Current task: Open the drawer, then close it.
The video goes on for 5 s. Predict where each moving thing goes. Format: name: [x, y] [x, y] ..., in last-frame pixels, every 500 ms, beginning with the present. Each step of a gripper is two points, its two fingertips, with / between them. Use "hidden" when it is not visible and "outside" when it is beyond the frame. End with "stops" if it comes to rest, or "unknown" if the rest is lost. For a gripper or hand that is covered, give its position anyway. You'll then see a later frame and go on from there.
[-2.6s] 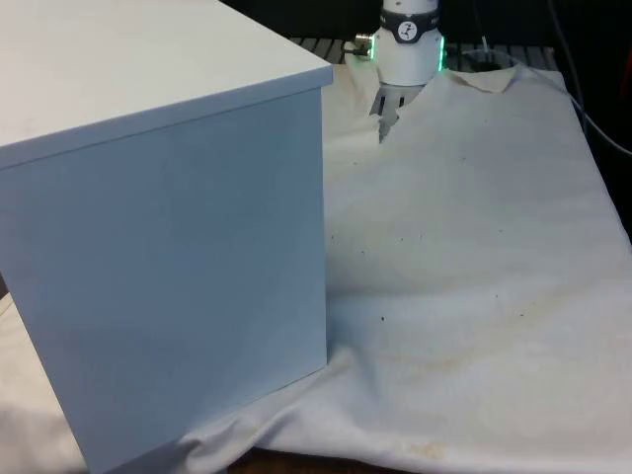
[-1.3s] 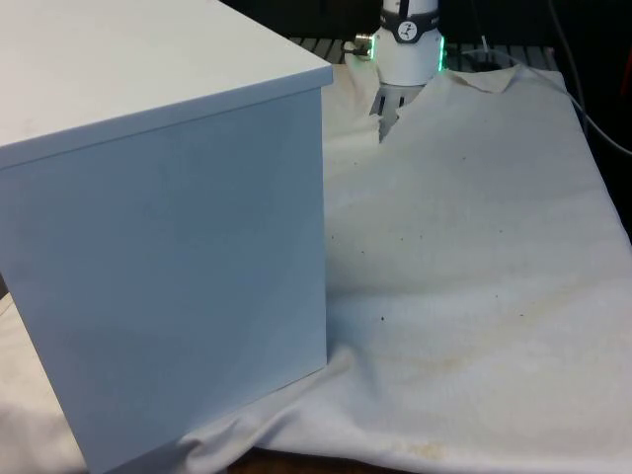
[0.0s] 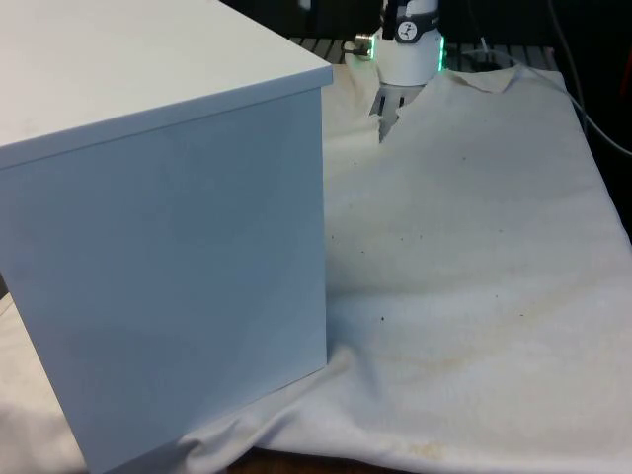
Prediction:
black robot gripper: [303, 11]/[387, 38] [287, 19]/[372, 51] [273, 22]/[357, 61] [272, 23]/[353, 62] [273, 23]/[351, 62] [271, 26]/[348, 64] [256, 32]/[333, 73] [243, 40]/[316, 77] [247, 52]/[298, 80] [260, 60]/[283, 73] [266, 63]/[278, 70]

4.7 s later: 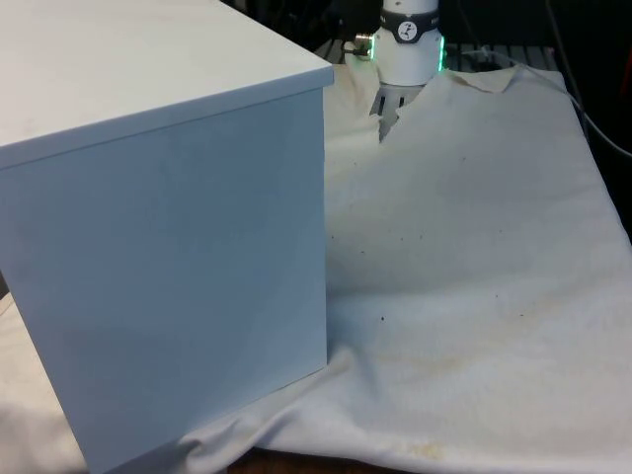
white drawer: [175, 101] [178, 100] [186, 98] [196, 96] [201, 95] [205, 93] [222, 89] [239, 88] [256, 87] [279, 83] [300, 79]
black robot gripper: [265, 63]/[278, 70] [267, 63]/[279, 70] [274, 62]/[285, 69] [283, 60]/[294, 67] [288, 59]/[300, 66] [292, 57]/[304, 64] [308, 54]/[320, 61] [327, 58]/[339, 65] [344, 64]/[356, 71] [367, 63]/[379, 70] [387, 59]/[399, 66]

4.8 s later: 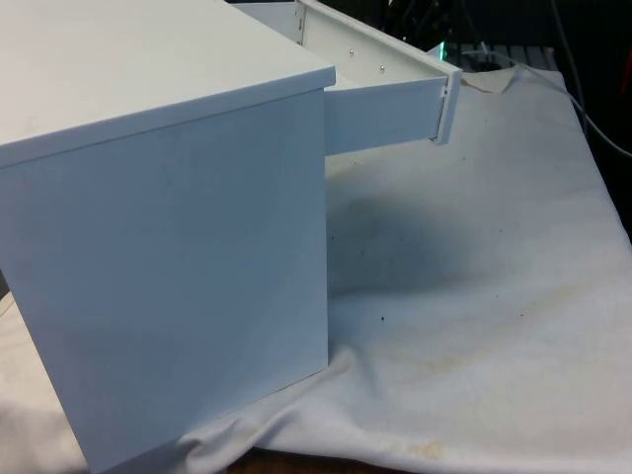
white drawer: [295, 80] [307, 77] [300, 82] [296, 86] [298, 92] [298, 92] [298, 92] [298, 92] [298, 92] [298, 92] [274, 85]
black robot gripper: [383, 60]/[395, 67] [394, 57]/[406, 64] [383, 42]/[421, 68] [393, 40]/[444, 75] [422, 65]/[466, 95] [422, 80]/[465, 109] [433, 90]/[453, 101] [426, 88]/[433, 92] [398, 73]/[406, 78] [372, 60]/[380, 65] [355, 34]/[363, 39]

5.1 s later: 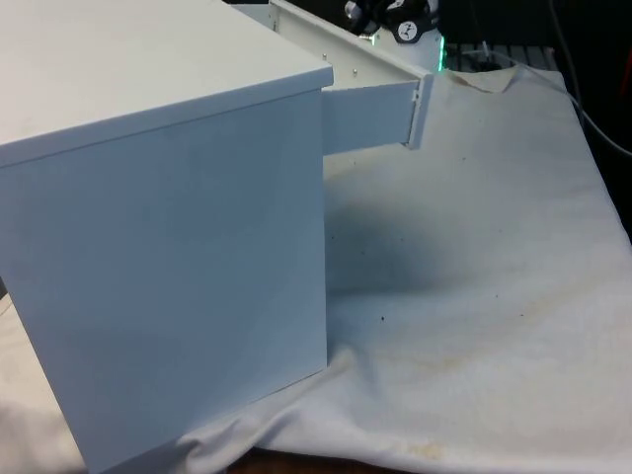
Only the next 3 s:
white drawer: [270, 84] [236, 88] [200, 95] [177, 101] hidden hidden hidden
black robot gripper: [352, 29]/[359, 34] [317, 26]/[325, 31] [281, 25]/[289, 30] [256, 25]/[264, 31] [254, 26]/[262, 32] outside outside

